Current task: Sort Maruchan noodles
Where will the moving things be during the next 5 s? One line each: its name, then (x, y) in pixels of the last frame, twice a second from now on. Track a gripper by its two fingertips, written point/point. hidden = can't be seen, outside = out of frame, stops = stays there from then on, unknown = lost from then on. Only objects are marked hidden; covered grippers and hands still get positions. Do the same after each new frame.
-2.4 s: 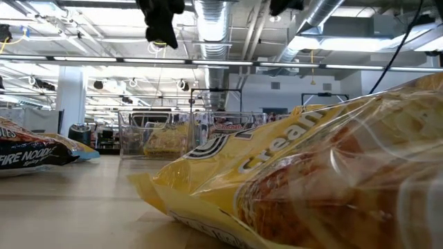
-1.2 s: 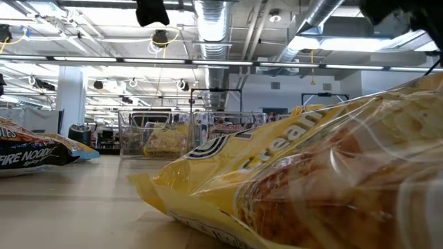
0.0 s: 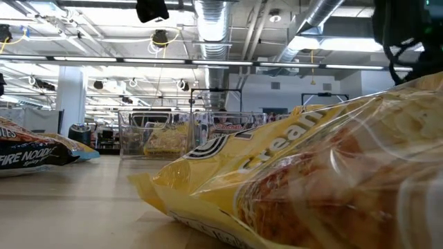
black and orange noodle packet: hidden hidden hidden hidden (355, 67) (296, 53) (272, 51) (254, 55) (242, 66) (239, 80) (238, 80)
robot's left gripper: (167, 16)/(167, 16) (167, 16)/(167, 16) (167, 16)/(167, 16) (167, 18)/(167, 18) (168, 26)/(168, 26) (175, 33)/(175, 33) (175, 40)/(176, 37) (189, 30)/(194, 23) (207, 54)/(212, 46) (216, 60)/(222, 52) (224, 54)/(229, 45)
robot's right gripper: outside outside outside outside (363, 62)/(363, 62) (297, 51)/(297, 51) (280, 49)/(280, 49) (258, 54)/(258, 54) (249, 71)/(249, 71) (247, 81)/(248, 81) (246, 80)/(246, 80)

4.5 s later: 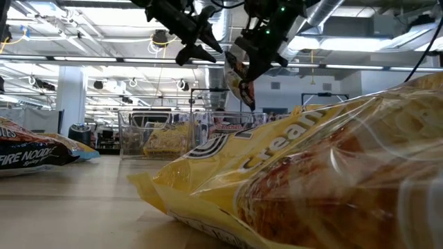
black and orange noodle packet: (239, 80) (238, 80) (239, 83) (239, 85) (239, 86) (241, 91) (223, 101) (231, 95) (231, 108) (234, 117) (230, 124)
robot's left gripper: (216, 60)/(222, 52) (224, 54)/(229, 45) (227, 65)/(232, 57) (231, 68)/(234, 63) (232, 66)/(232, 66) (228, 72)/(228, 72) (228, 71)/(228, 71) (232, 66)/(232, 66) (235, 77)/(235, 77) (238, 83)/(238, 83) (230, 100)/(230, 100)
robot's right gripper: (247, 81)/(248, 81) (246, 80)/(246, 80) (245, 80)/(245, 80) (245, 80)/(245, 80) (245, 80)/(247, 81) (250, 73)/(257, 75) (258, 59)/(266, 62) (259, 60)/(266, 63) (259, 60)/(266, 63) (261, 62)/(268, 65) (263, 64)/(270, 66)

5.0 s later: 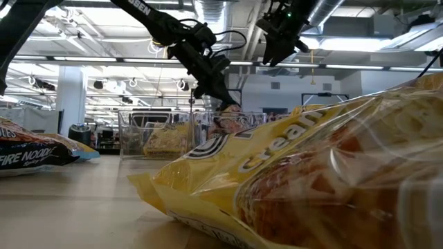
black and orange noodle packet: (230, 124) (229, 129) (228, 134) stops
robot's left gripper: (230, 100)/(230, 100) (221, 108)/(222, 107) (212, 114)/(216, 111) (199, 99)/(202, 95) (185, 73)/(188, 68) (175, 51)/(177, 45) (161, 31)/(162, 22) (139, 28)/(140, 17) (135, 26)/(136, 15) stops
robot's right gripper: (263, 64)/(270, 66) (263, 64)/(270, 66) (263, 64)/(270, 66) (261, 62)/(268, 65) (279, 71)/(285, 73) (310, 71)/(316, 74) (339, 56)/(343, 61) (375, 40)/(377, 49) (406, 85)/(412, 95) (380, 128)/(384, 129) (390, 163)/(394, 157)

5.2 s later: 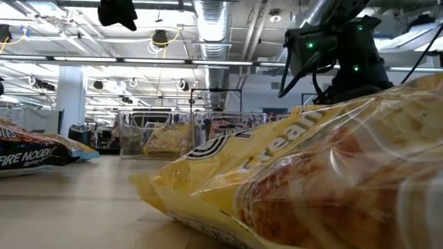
yellow Maruchan noodle packet: hidden hidden (316, 86) (279, 58) (266, 55) (252, 52) (241, 45) (232, 38) (231, 34) (228, 40) (205, 59)
robot's left gripper: (135, 29)/(136, 19) (135, 32)/(136, 24) (131, 51)/(132, 45) (180, 51)/(186, 40) (211, 41)/(217, 29) (213, 40)/(220, 28) (217, 37)/(223, 25) (222, 31)/(227, 18) (225, 24)/(227, 19) (225, 19)/(225, 19) (208, 38)/(208, 38)
robot's right gripper: (390, 163)/(394, 159) (387, 144)/(388, 144) (341, 94)/(342, 94) (287, 55)/(287, 55) (276, 57)/(276, 57) (263, 53)/(263, 53) (250, 49)/(250, 49) (240, 32)/(240, 32) (242, 34)/(242, 34) (244, 36)/(244, 35) (243, 10)/(249, 14)

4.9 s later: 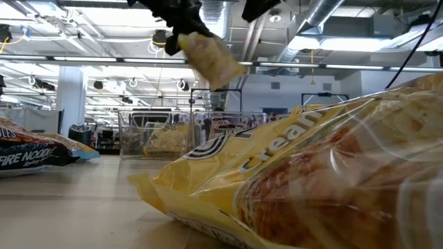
yellow Maruchan noodle packet: (210, 60) (181, 55) (168, 52) (170, 83) (168, 109) (171, 123) (165, 131) (157, 136) stops
robot's left gripper: (211, 37)/(211, 37) (181, 32)/(181, 32) (165, 30)/(165, 30) (169, 62)/(169, 62) (171, 79)/(171, 79) (171, 103)/(171, 103) (167, 108)/(170, 104) (151, 123)/(158, 117) (153, 111)/(159, 104) (165, 87)/(168, 77) (160, 59)/(163, 50)
robot's right gripper: (244, 20)/(249, 22) outside/(248, 2) (244, 10)/(250, 12) (253, 25)/(258, 26) (258, 30)/(263, 31) (260, 32)/(265, 32) (261, 33)/(266, 33) (261, 33)/(266, 33) (261, 33)/(266, 33) (261, 33)/(266, 33) (258, 30)/(263, 34)

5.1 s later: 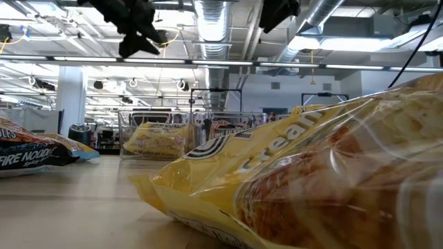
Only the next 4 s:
yellow Maruchan noodle packet: (325, 173) (325, 173) (325, 173) (325, 173) (322, 172) (318, 170) (300, 166) (272, 180) (267, 183)
black and orange noodle packet: hidden hidden hidden hidden hidden hidden hidden (389, 144) (339, 121)
robot's left gripper: (160, 52)/(162, 42) (153, 48)/(155, 38) (153, 45)/(154, 34) (147, 48)/(148, 37) (143, 50)/(145, 39) stops
robot's right gripper: (261, 29)/(266, 34) outside/(287, 17) (349, 5)/(333, 30) (390, 37)/(353, 68) (412, 88)/(363, 114) (424, 149)/(367, 158) (377, 168)/(364, 168) (377, 149)/(377, 149) (342, 111)/(342, 111)

